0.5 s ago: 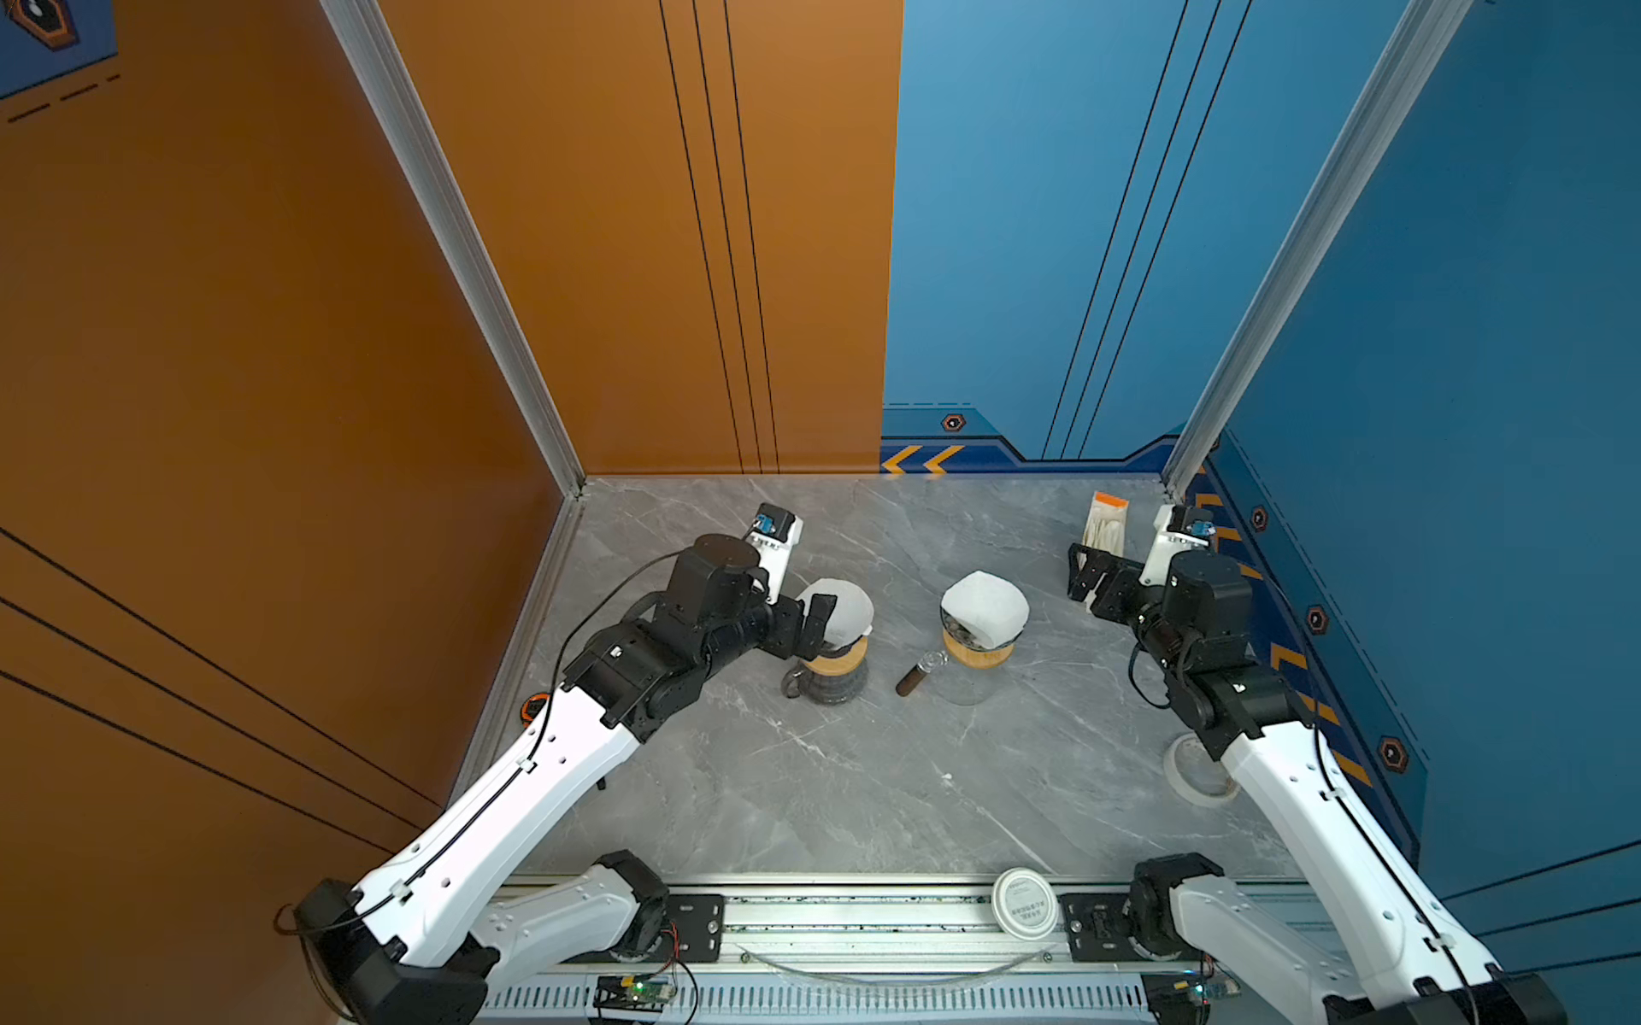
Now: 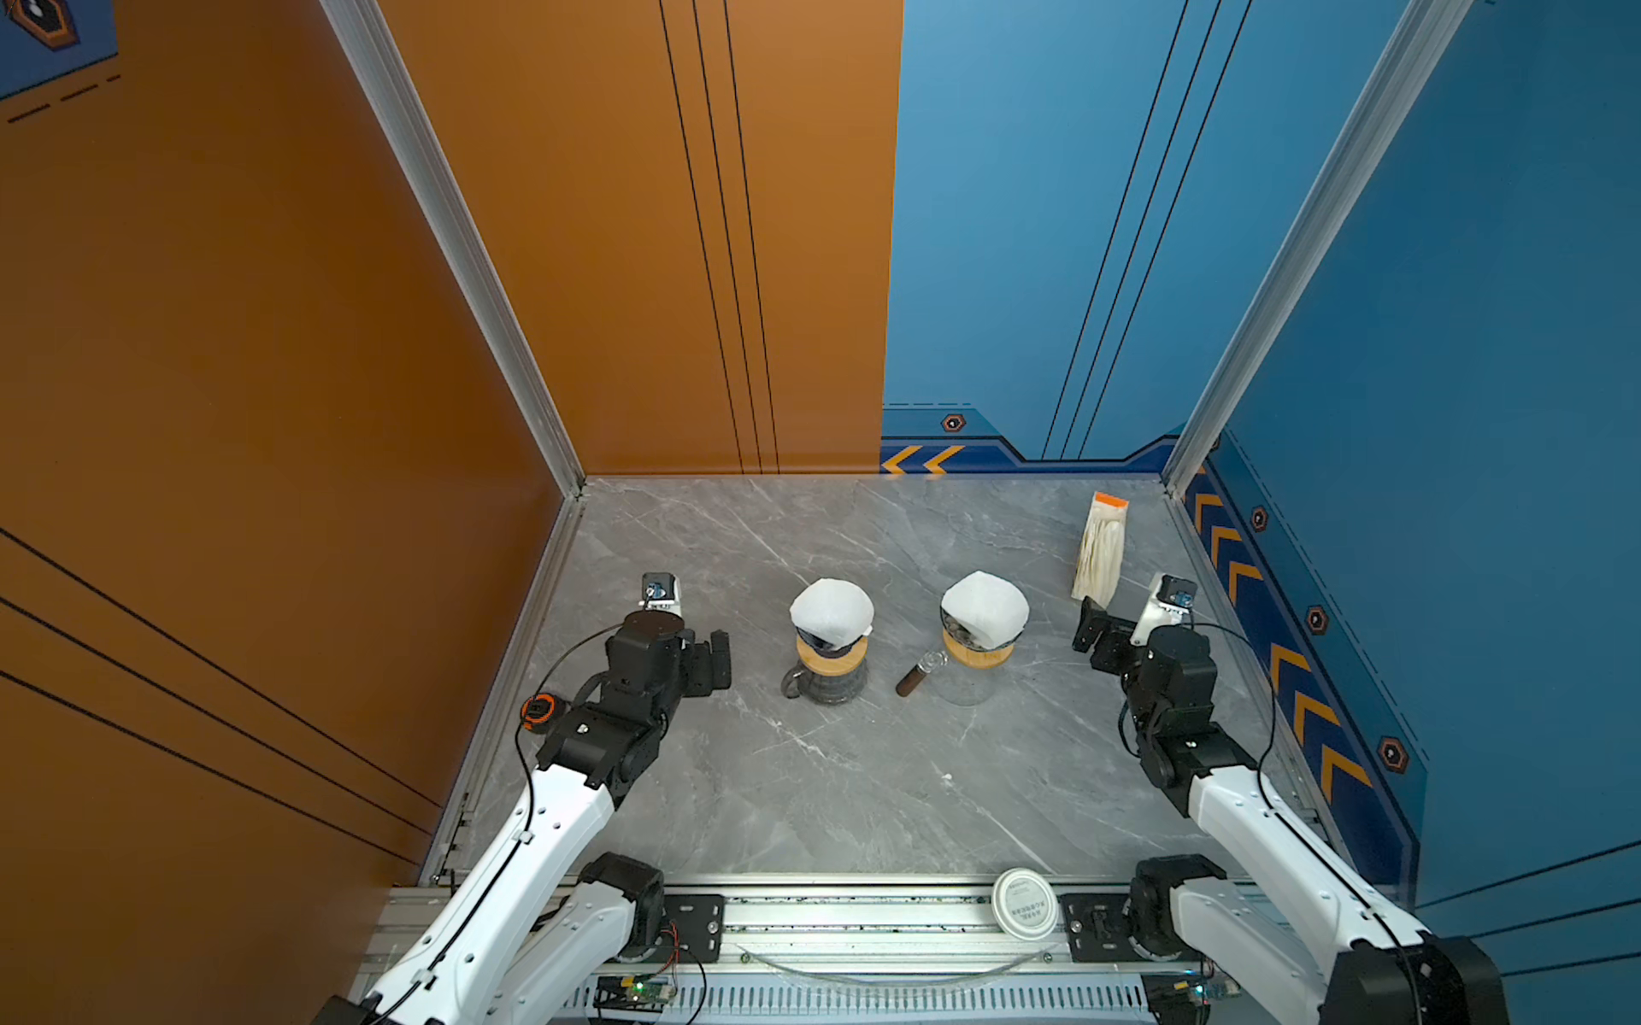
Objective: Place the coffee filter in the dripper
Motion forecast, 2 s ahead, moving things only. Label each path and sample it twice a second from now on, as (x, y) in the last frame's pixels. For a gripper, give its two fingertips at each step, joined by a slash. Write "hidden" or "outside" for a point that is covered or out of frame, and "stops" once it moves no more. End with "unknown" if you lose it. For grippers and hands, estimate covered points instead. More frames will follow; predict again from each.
robot's left gripper: (648, 638)/(720, 636) (625, 644)/(693, 634) (622, 635)/(687, 626) (633, 621)/(695, 614) (637, 617)/(699, 612)

